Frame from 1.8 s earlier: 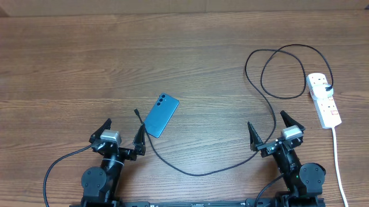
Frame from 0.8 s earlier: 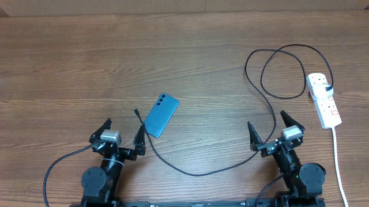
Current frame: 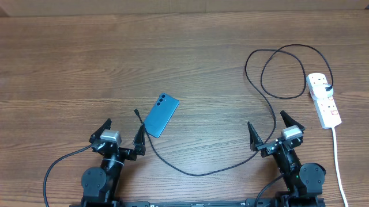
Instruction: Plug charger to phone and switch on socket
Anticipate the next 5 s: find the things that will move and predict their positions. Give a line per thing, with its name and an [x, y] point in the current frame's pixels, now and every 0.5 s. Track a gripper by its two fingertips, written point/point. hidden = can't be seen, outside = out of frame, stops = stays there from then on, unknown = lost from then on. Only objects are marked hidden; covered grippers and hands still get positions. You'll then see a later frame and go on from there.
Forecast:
blue smartphone: [160, 115] [160, 115] [160, 115] [160, 115] [160, 115] [160, 115] [160, 115] [159, 114] [152, 113] [148, 112] [150, 111]
robot's left gripper: [110, 120]/[140, 124] [104, 119]/[137, 124] [79, 102]/[123, 107] [101, 66]/[139, 67] [128, 86]/[153, 87] [144, 99]/[170, 106] [145, 109]/[168, 117] [145, 109]/[166, 114] [136, 108]/[156, 108] [134, 113]/[155, 114] [137, 110]/[156, 109]
robot's right gripper: [250, 123]/[280, 112] [250, 123]/[280, 112] [250, 123]/[280, 112] [250, 123]/[280, 112] [250, 123]/[280, 112] [250, 123]/[280, 112] [250, 123]/[280, 112] [244, 128]/[272, 111] [241, 121]/[263, 108] [229, 100]/[241, 90] [217, 108]/[228, 111]

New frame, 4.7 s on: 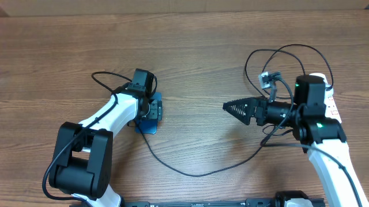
robot's left gripper: [135, 112]/[155, 111] [139, 111]/[157, 110] [139, 111]/[157, 109] [132, 118]/[157, 115] [137, 105]/[162, 104] [140, 106]/[160, 106] [141, 107]/[160, 108] [141, 107]/[159, 108] [142, 107]/[162, 108] [141, 108]/[160, 108] [142, 109]/[158, 110]
robot's right gripper: [225, 107]/[236, 105] [203, 110]/[215, 114] [181, 120]/[197, 125] [175, 114]/[193, 121] [174, 118]/[192, 123] [174, 118]/[191, 123] [166, 120]/[185, 124] [161, 118]/[180, 123] [159, 119]/[177, 124] stops

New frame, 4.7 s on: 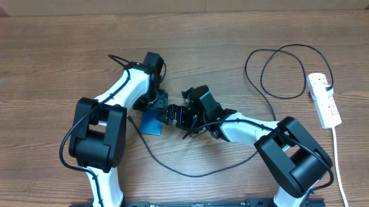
blue smartphone: [152, 113] [152, 114] [152, 114] [152, 115] [152, 115] [155, 115] [174, 110] [184, 108] [190, 106] [198, 105] [205, 106]
robot's left gripper: [142, 108]/[160, 108] [141, 110]/[158, 111] [142, 110]/[158, 110] [143, 110]/[158, 110] [141, 111]/[163, 111] [143, 110]/[166, 108] [157, 100]/[179, 95] [167, 93]/[186, 86] [175, 91]/[190, 84] [176, 92]/[191, 83] [174, 95]/[191, 84]
robot's right gripper: [159, 119]/[177, 125] [154, 119]/[171, 124] [148, 121]/[165, 125] [144, 119]/[156, 123] [153, 122]/[155, 123] [158, 121]/[158, 121] [175, 116]/[175, 116] [185, 111]/[185, 111] [188, 108]/[188, 108] [199, 107]/[199, 107] [208, 112]/[208, 112]

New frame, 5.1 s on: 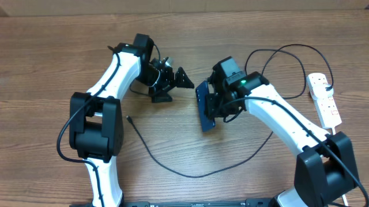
blue smartphone: [205, 106] [202, 111] [203, 101] [195, 88] [187, 79] [185, 79] [183, 83] [182, 87] [185, 97] [189, 110] [198, 114]
robot's left gripper: [171, 98]/[190, 86] [166, 106]/[188, 94] [168, 98]/[187, 88] [178, 80]/[184, 71] [184, 74]/[184, 69] [186, 75]/[187, 70] [186, 72]/[186, 71] [186, 78]/[186, 78] [180, 104]/[180, 104] [193, 110]/[193, 109] [206, 112]/[206, 112]
robot's right gripper: [207, 113]/[207, 113] [203, 118]/[203, 118] [205, 114]/[205, 114] [195, 92]/[195, 92] [190, 85]/[190, 85] [184, 86]/[184, 86] [184, 86]/[184, 86] [180, 83]/[194, 94] [215, 95]/[234, 109] [239, 110]/[266, 120] [247, 107]/[274, 116]

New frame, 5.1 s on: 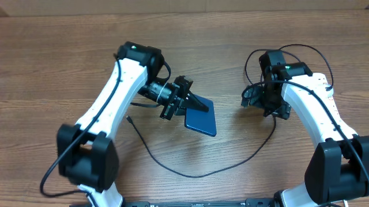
blue smartphone: [200, 114] [203, 111] [206, 108] [206, 108] [196, 103] [178, 95] [160, 87] [130, 87] [99, 93] [87, 98] [87, 98]
robot's left gripper: [207, 111]/[207, 111] [209, 108]/[209, 108] [209, 107]/[210, 107] [209, 107]/[210, 107] [209, 107]/[210, 107] [191, 115]/[191, 115] [168, 86]/[168, 86] [128, 81]/[128, 81] [90, 89]/[90, 89] [83, 93]/[83, 93] [83, 93]/[83, 93]
robot's right gripper: [246, 104]/[273, 113] [244, 93]/[271, 102] [244, 93]/[271, 102] [244, 93]/[271, 102] [244, 93]/[271, 102] [244, 93]/[271, 102] [242, 80]/[268, 89] [221, 81]/[234, 85] [163, 117]/[171, 113] [141, 141]/[150, 134] [138, 140]/[146, 134]

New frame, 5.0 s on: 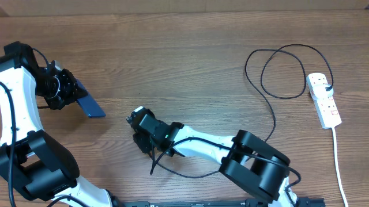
blue smartphone: [87, 98] [89, 98] [114, 96] [139, 95] [141, 92] stops
black charger cable: [269, 104] [272, 103] [274, 102] stops
robot's left gripper: [83, 93]/[83, 93] [86, 93]/[86, 93] [122, 87]/[122, 87] [143, 88]/[143, 88] [140, 87]/[140, 87] stops
robot's right gripper: [138, 140]/[146, 134] [168, 129]/[168, 129] [212, 117]/[212, 117] [200, 115]/[215, 112] [205, 107]/[213, 107] [209, 104]/[218, 103] [210, 105]/[215, 104] [209, 101]/[212, 101] stops

